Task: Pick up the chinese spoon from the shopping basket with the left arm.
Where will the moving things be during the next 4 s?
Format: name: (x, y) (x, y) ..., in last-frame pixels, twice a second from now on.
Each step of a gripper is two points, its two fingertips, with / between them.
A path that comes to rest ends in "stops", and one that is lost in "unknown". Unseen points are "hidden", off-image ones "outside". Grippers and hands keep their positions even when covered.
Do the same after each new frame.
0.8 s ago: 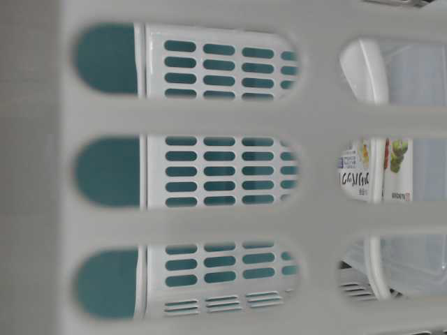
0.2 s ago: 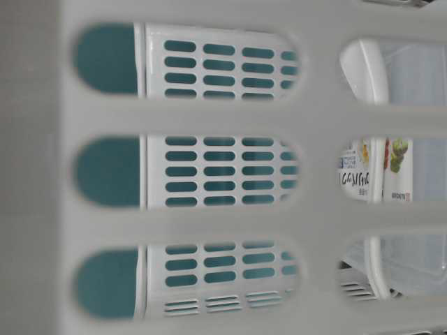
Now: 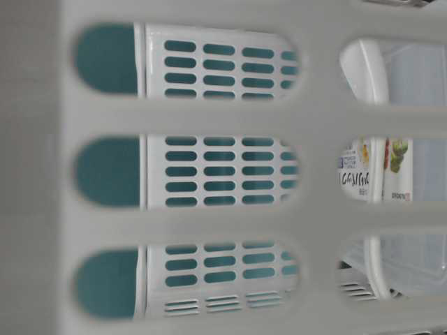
white chinese spoon: (369, 157) (369, 157) (369, 157) (369, 157) (326, 157) (254, 157) (181, 157) hidden hidden
black robot gripper: outside (181, 201)/(175, 196) (271, 179)/(259, 176) (387, 161)/(371, 158) (375, 156)/(362, 153) (291, 152)/(282, 151) (207, 148)/(203, 148) (101, 157)/(97, 157) (79, 157)/(76, 158)

